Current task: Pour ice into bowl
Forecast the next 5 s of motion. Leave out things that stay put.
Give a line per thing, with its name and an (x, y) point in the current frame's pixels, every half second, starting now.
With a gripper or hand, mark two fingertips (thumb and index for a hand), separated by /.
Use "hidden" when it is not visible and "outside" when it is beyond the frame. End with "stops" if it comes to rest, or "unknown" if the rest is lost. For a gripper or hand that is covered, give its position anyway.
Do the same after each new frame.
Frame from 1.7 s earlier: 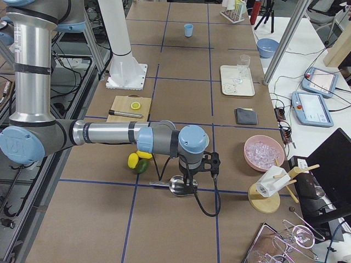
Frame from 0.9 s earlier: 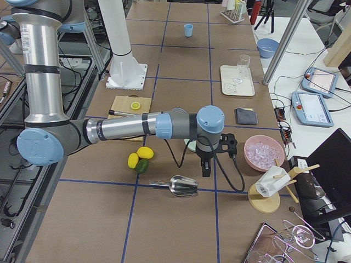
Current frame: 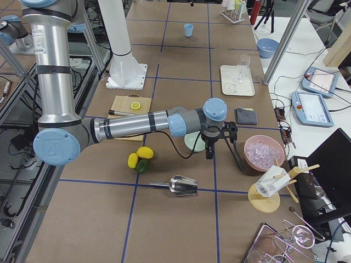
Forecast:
pale green bowl: (196, 142) (196, 142) (196, 142) (196, 142) (197, 138) (199, 126) (203, 105) (203, 83) (197, 67) (195, 60) (194, 56)
robot's left gripper: (195, 1)/(193, 6) (189, 5)/(186, 9) (187, 7)/(185, 12) (187, 8)/(185, 12) (187, 8)/(185, 12) (187, 9)/(185, 14) (182, 19)/(181, 23) (182, 21)/(181, 26) (184, 25)/(184, 31) (186, 27)/(186, 33) (186, 29)/(186, 35)
robot's right gripper: (207, 139)/(208, 156) (202, 139)/(202, 154) (198, 142)/(197, 156) (196, 145)/(195, 158) (195, 150)/(195, 153) (194, 137)/(194, 138) (201, 112)/(201, 113) (198, 88)/(198, 88) (192, 73)/(192, 74) (193, 66)/(193, 66) (192, 63)/(191, 63)

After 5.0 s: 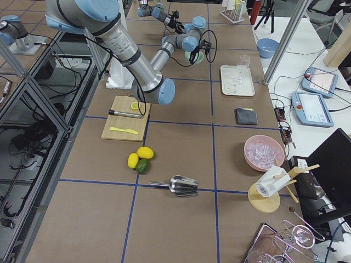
pale green bowl: (194, 56) (192, 56) (190, 58) (188, 59) stops
light blue cup: (189, 30) (189, 30) hidden hidden hidden hidden hidden (194, 29) (195, 28) (196, 27) (197, 26)
robot's left gripper: (186, 29)/(186, 35) (187, 28)/(187, 34) (188, 28)/(188, 34) (190, 29)/(190, 35) (192, 27)/(192, 33) (194, 28)/(194, 32) (196, 27)/(195, 31) (197, 29)/(196, 32) (198, 28)/(196, 33) (201, 24)/(200, 30) (200, 28)/(199, 35)
robot's right gripper: (192, 63)/(191, 63) (190, 62)/(190, 63) (187, 64)/(187, 64) (185, 65)/(185, 66) (183, 65)/(183, 65) (184, 64)/(184, 65) (186, 63)/(186, 65) (188, 54)/(185, 63) (188, 57)/(185, 67) (191, 64)/(187, 75) (193, 67)/(189, 78)

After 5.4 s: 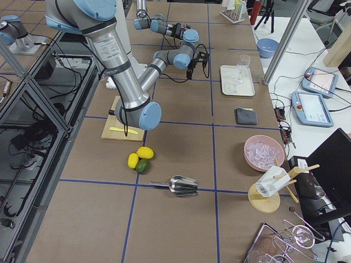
light blue cup: hidden hidden hidden hidden hidden hidden hidden hidden (198, 30) (201, 21) (203, 15)
hand on the right: outside outside outside outside outside outside outside outside (77, 46)/(76, 50) (83, 74)/(85, 77) (88, 95)/(91, 95)
robot's left gripper: (196, 33)/(195, 42) (195, 34)/(192, 42) (192, 37)/(190, 44) (192, 38)/(190, 44) (193, 38)/(191, 42) (193, 38)/(191, 42) (193, 35)/(191, 40) (197, 33)/(194, 39) (204, 27)/(199, 33) (210, 16)/(205, 23) (207, 15)/(203, 21)
robot's right gripper: (194, 68)/(190, 79) (194, 69)/(190, 80) (194, 70)/(190, 80) (193, 70)/(190, 80) (193, 69)/(190, 80) (193, 69)/(190, 80) (193, 69)/(190, 79) (193, 67)/(189, 78) (192, 62)/(189, 73) (191, 57)/(188, 67) (188, 56)/(186, 65)

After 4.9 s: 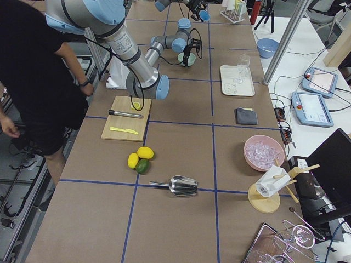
pale green bowl: (186, 59) (187, 57) (188, 54) (189, 53) (194, 54) (197, 56) (200, 60) (199, 68) (196, 77) (192, 99) (187, 125)
light blue cup: (203, 15) (203, 16) (202, 16) (201, 16) hidden hidden (190, 29) stops
robot's left gripper: (208, 15)/(204, 21) (204, 16)/(201, 21) (204, 17)/(201, 21) (203, 15)/(202, 20) (199, 21)/(199, 24) (195, 24)/(195, 27) (195, 24)/(194, 28) (194, 23)/(193, 28) (194, 21)/(192, 26) (199, 13)/(196, 19) (205, 8)/(201, 14)
robot's right gripper: (189, 56)/(186, 65) (188, 59)/(186, 66) (186, 63)/(186, 65) (188, 58)/(188, 59) (192, 56)/(192, 57) (196, 66)/(196, 66) (199, 70)/(199, 70) (200, 74)/(200, 74) (198, 82)/(198, 83) (192, 104)/(192, 104) (188, 134)/(188, 135)

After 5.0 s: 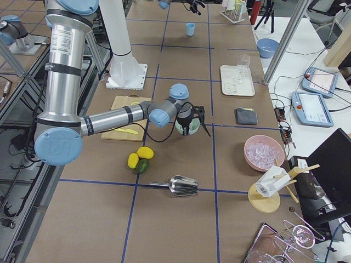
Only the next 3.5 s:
pale green bowl: (187, 125) (187, 135) (187, 145) hidden hidden hidden hidden hidden
robot's left gripper: (205, 8)/(201, 14) (205, 7)/(201, 14) (204, 8)/(200, 15) (206, 3)/(202, 9) outside/(200, 4) outside/(196, 2) outside outside
robot's right gripper: (188, 134)/(188, 135) (187, 149)/(187, 150) (191, 153)/(192, 164) (191, 163)/(196, 180) (186, 164)/(189, 182) (187, 164)/(188, 183) (188, 161)/(188, 180) (189, 162)/(190, 181)

